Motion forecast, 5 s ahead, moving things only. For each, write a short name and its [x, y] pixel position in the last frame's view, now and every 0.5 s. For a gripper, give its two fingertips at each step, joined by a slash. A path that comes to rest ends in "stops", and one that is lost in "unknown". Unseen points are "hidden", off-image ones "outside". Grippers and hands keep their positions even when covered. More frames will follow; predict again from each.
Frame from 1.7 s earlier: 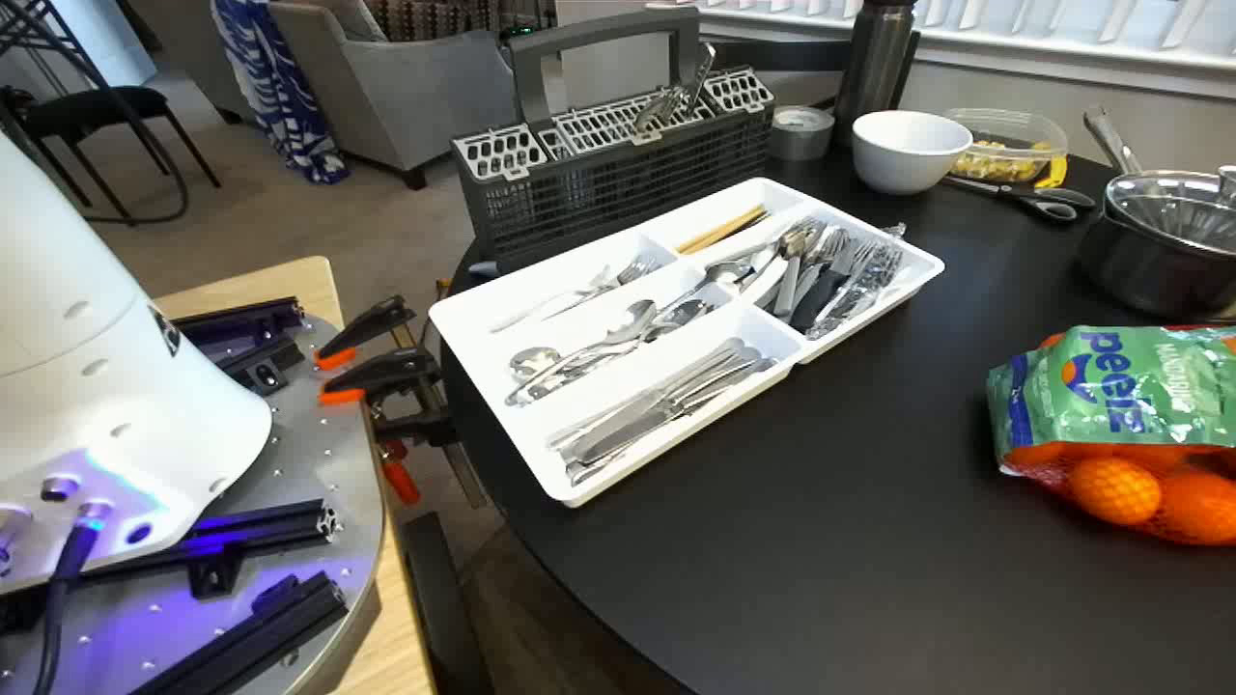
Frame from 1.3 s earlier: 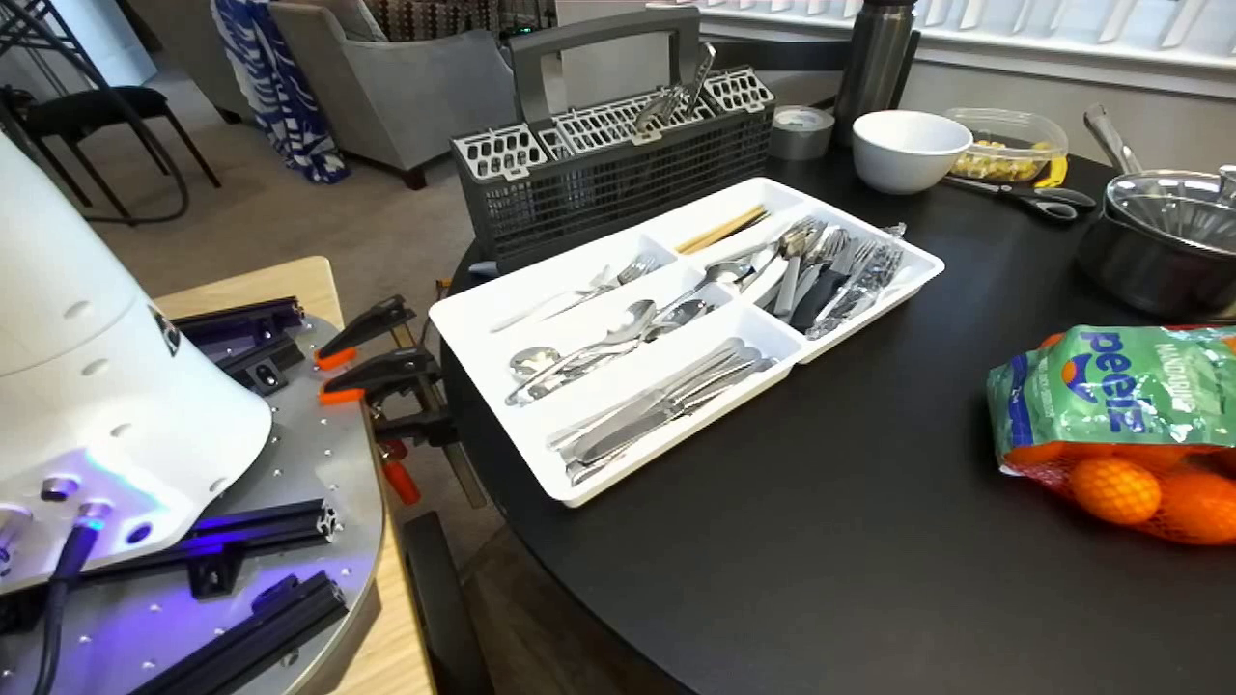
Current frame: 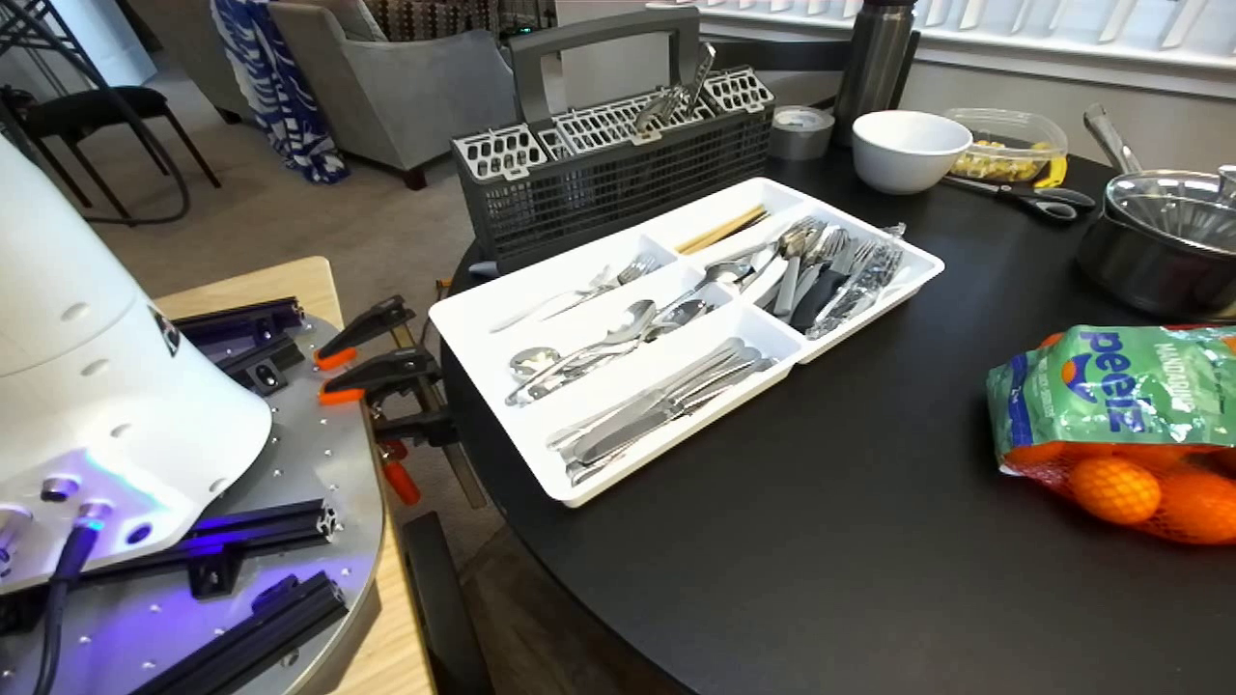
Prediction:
gripper: outside outside outside outside [764, 2]/outside [719, 75]/[666, 11] [714, 100]/[655, 51] [717, 104]/[656, 58] [688, 134]/[637, 83] [663, 136]/[612, 91] [656, 108]/[605, 61]

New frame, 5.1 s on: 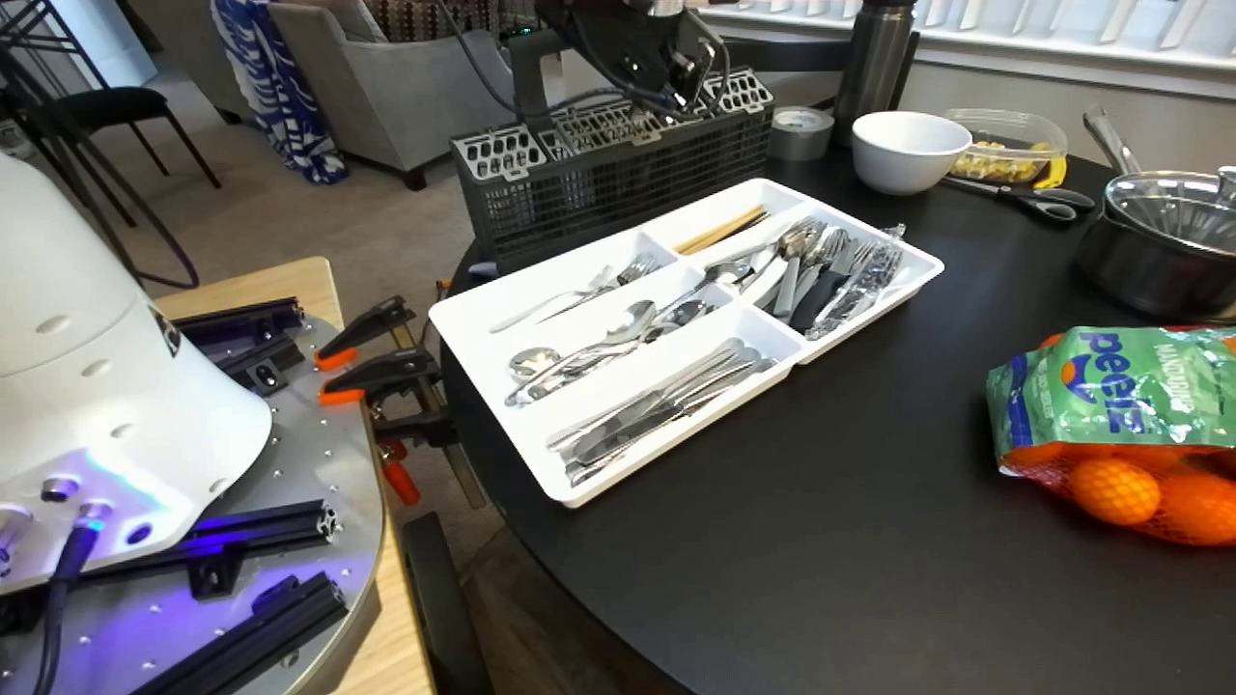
metal spoon: [643, 139] [643, 139] [643, 139] [643, 139] [643, 139] [646, 142] [647, 143] [644, 143] [642, 130] [639, 116] [634, 99]
gripper: [656, 110]/[605, 64] [664, 116]/[615, 67] [666, 117]/[622, 59] [665, 119]/[628, 56] [660, 122]/[630, 57] [648, 135]/[622, 71] [647, 114]/[628, 71] [647, 104]/[642, 92] [640, 77]/[638, 74] [636, 61]/[635, 58] [626, 38]/[624, 35]

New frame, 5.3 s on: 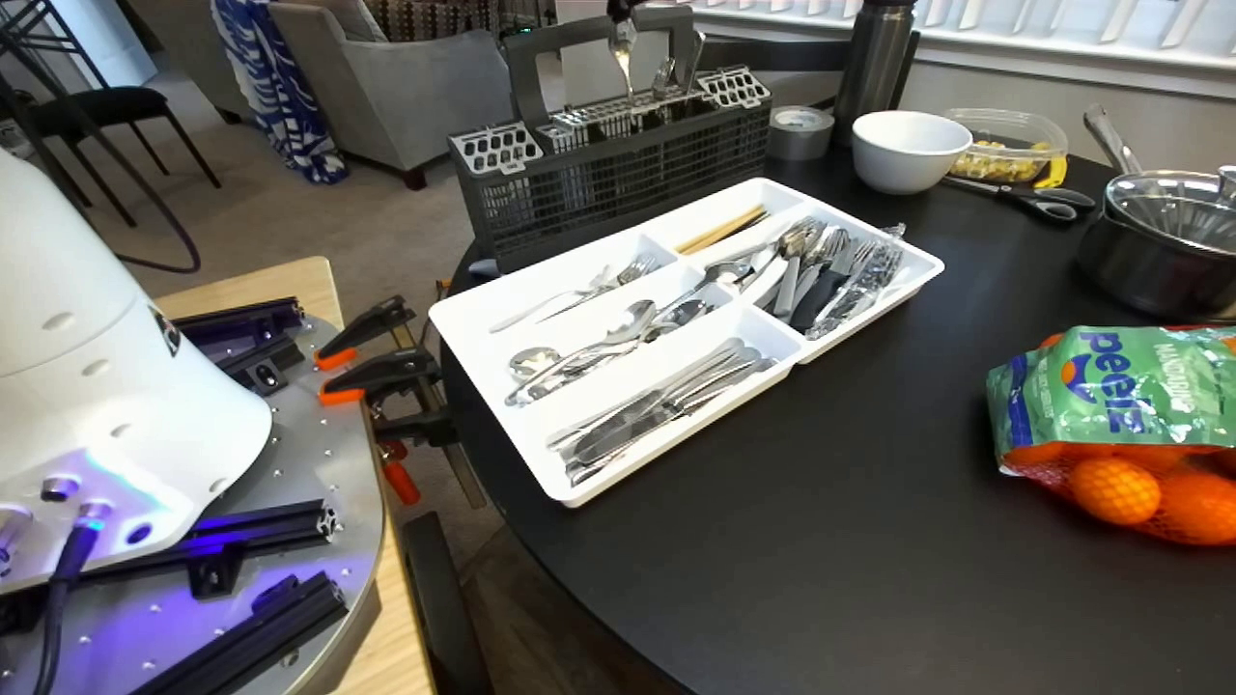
metal spoon: [630, 85] [630, 75] [631, 68] [638, 87] [635, 80] [629, 66] [626, 69] [627, 63] [625, 50] [625, 48] [622, 62]
gripper: [617, 19]/[615, 16] outside [615, 1]/outside [631, 24]/[629, 21] [619, 4]/[617, 2] outside [603, 8]/[600, 6] outside outside outside outside

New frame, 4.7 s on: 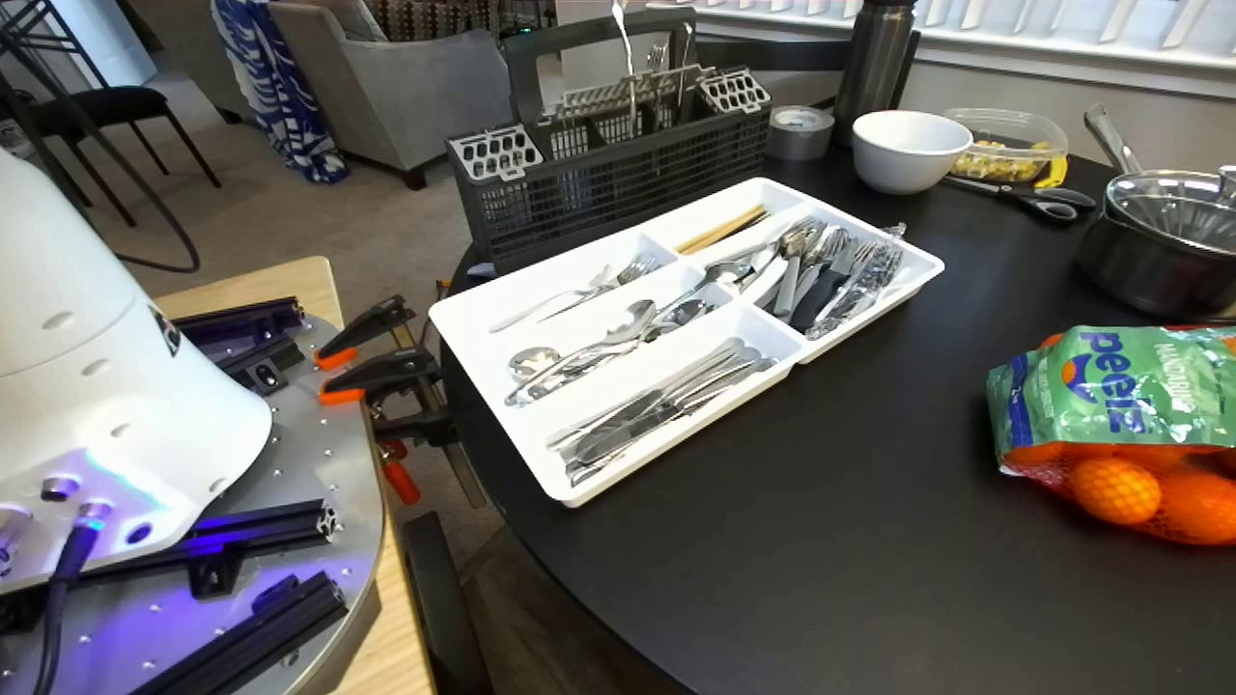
metal spoon: [626, 54] [620, 69] [620, 85] [607, 61] [599, 40] [593, 25] hidden [664, 2] [685, 7] [710, 35] [729, 96]
gripper: outside outside [591, 21]/[589, 20] outside outside outside outside outside outside outside [780, 29]/[779, 28]

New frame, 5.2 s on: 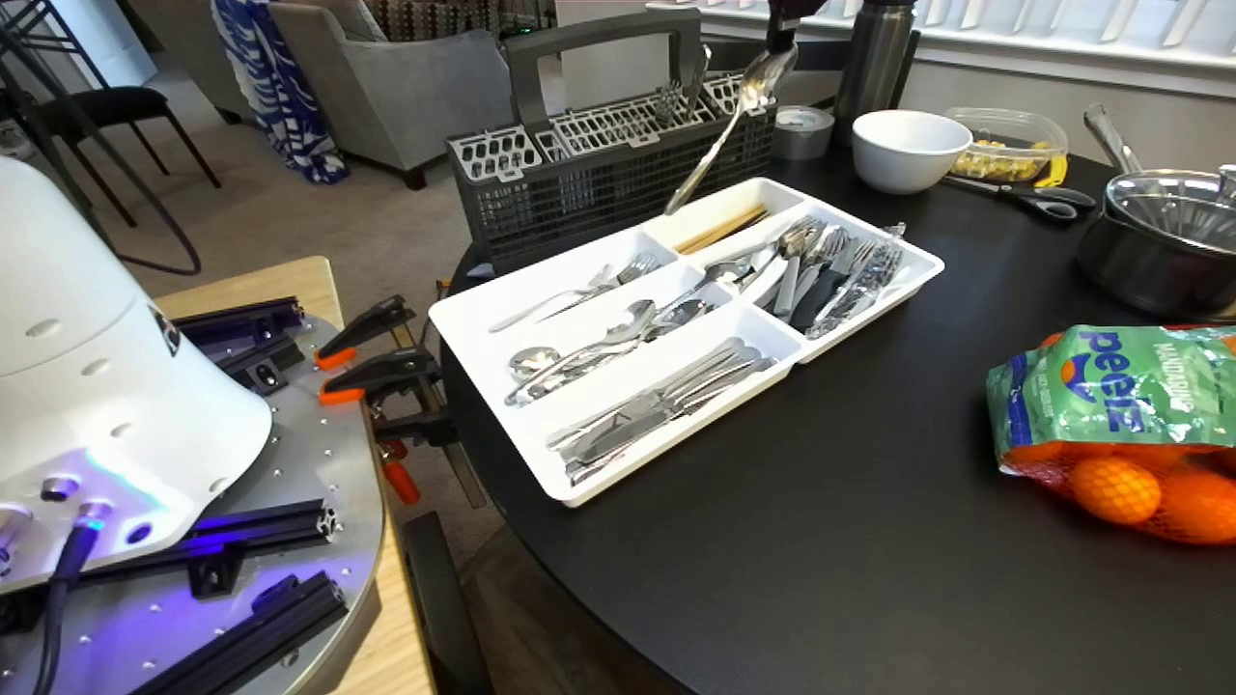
metal spoon: [736, 120] [694, 154] [697, 188] [699, 207] [683, 251] [660, 275] [641, 296] [635, 309] stops
gripper: [777, 52]/[776, 51] [750, 97]/[749, 96] [741, 129]/[741, 127] [740, 133]/[740, 131] [718, 187]/[718, 186] [707, 221]/[707, 220] [689, 256]/[689, 255] [681, 264]/[681, 257] [682, 222]/[679, 199] [732, 180]/[714, 147] [745, 140]/[711, 103]

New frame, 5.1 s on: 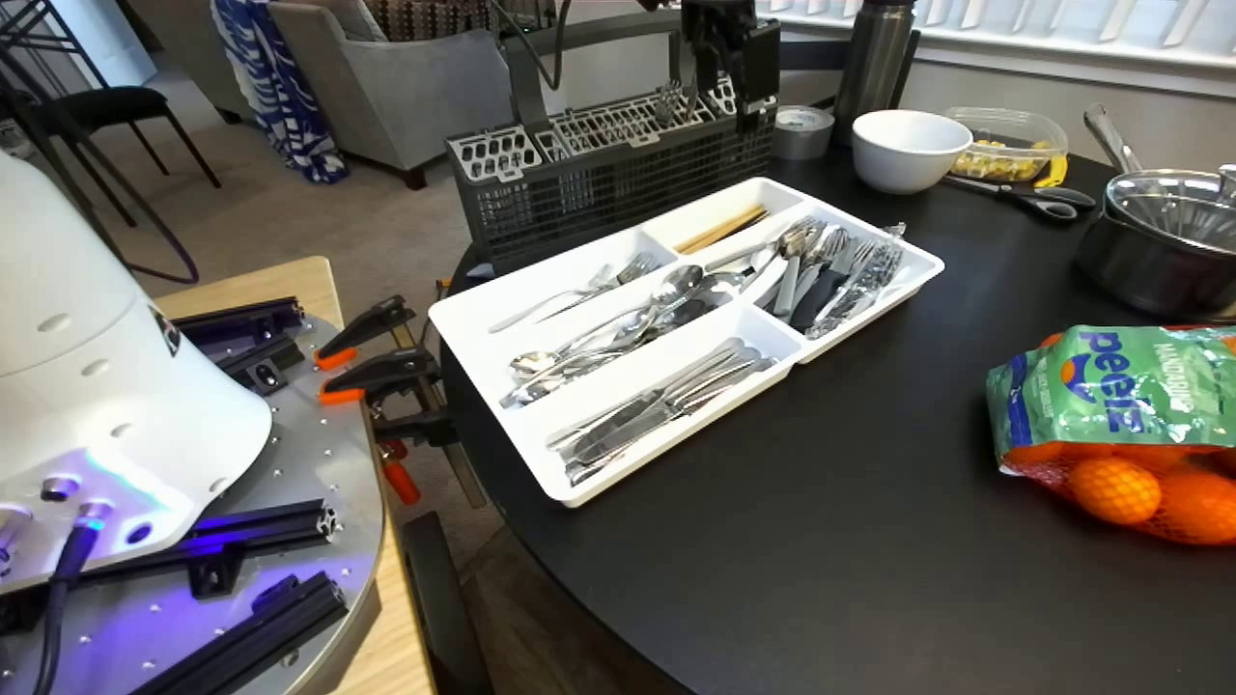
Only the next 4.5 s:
gripper: [745, 132]/[709, 94] [715, 77]/[678, 30] [702, 43]/outside [695, 40]/outside [693, 40]/outside [687, 48]/outside [645, 69]/[709, 24] outside outside outside

